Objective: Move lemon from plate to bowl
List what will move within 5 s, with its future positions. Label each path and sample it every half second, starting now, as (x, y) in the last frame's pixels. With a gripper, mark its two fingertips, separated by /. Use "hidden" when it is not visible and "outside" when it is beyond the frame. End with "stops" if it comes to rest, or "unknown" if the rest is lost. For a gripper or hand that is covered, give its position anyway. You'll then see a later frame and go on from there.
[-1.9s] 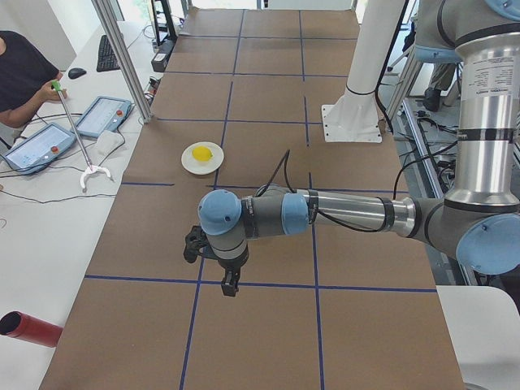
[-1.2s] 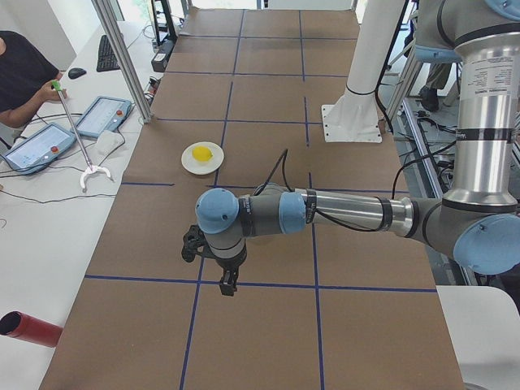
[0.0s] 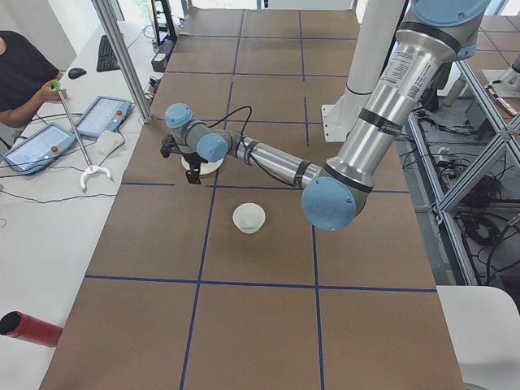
yellow lemon: hidden (202, 154) (202, 154) (202, 154) (202, 154) (207, 158) (212, 162) (216, 167) (247, 199) (253, 208) (253, 211)
black robot gripper: (193, 184)/(195, 178) (189, 165)/(191, 159) (191, 156)/(194, 150) (194, 159)/(197, 152) (197, 162)/(200, 153) (203, 167)/(206, 158) (209, 172)/(212, 162) (215, 177)/(217, 167) (248, 210)/(248, 200) (254, 219)/(254, 208) (254, 221)/(254, 211)

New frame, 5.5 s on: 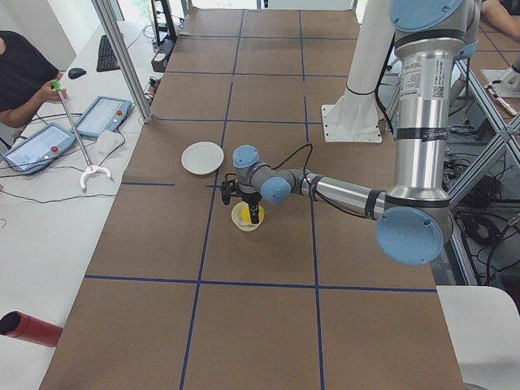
black robot gripper: (254, 223)/(253, 213) (236, 234)/(237, 225) (226, 247)/(228, 238) (229, 262)/(231, 255) (232, 278)/(234, 271) (233, 287)/(235, 281) (231, 285)/(233, 279) (229, 284)/(230, 278) stops

